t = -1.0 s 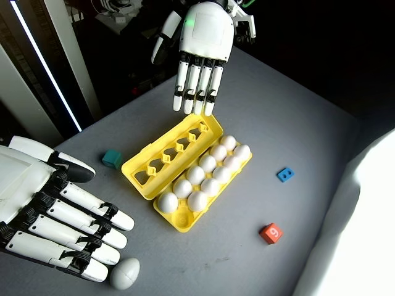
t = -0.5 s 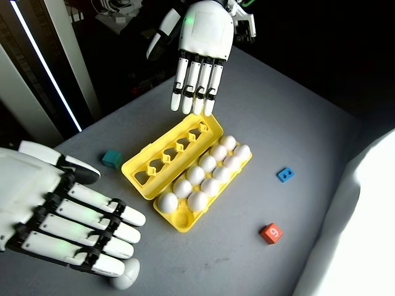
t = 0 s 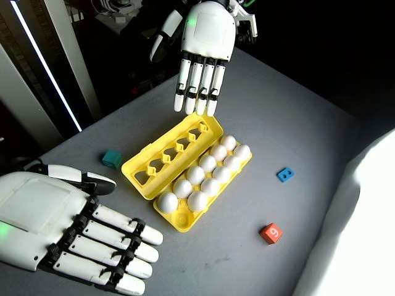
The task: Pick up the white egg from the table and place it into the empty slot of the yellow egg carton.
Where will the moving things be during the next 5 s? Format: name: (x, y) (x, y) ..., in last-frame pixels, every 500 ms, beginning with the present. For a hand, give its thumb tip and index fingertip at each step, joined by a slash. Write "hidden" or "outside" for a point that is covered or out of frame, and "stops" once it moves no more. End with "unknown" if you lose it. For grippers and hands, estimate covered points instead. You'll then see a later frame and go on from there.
left robot hand: (115, 186)/(161, 239) (107, 227)/(136, 262) (114, 253)/(137, 271) (115, 263)/(137, 277) (116, 265)/(138, 278) (118, 264)/(140, 276) (121, 260)/(142, 274) (124, 258)/(146, 272) (129, 251)/(154, 267) (138, 244)/(162, 259) (138, 244)/(158, 259)

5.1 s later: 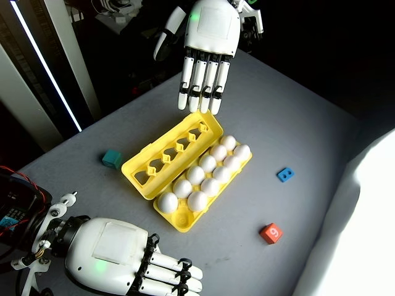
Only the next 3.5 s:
left robot hand: (137, 245)/(157, 259) (137, 245)/(157, 260) (147, 228)/(169, 242) (169, 209)/(194, 225) (179, 195)/(206, 212) (183, 192)/(206, 214) (188, 188)/(204, 218) (176, 187)/(196, 218)

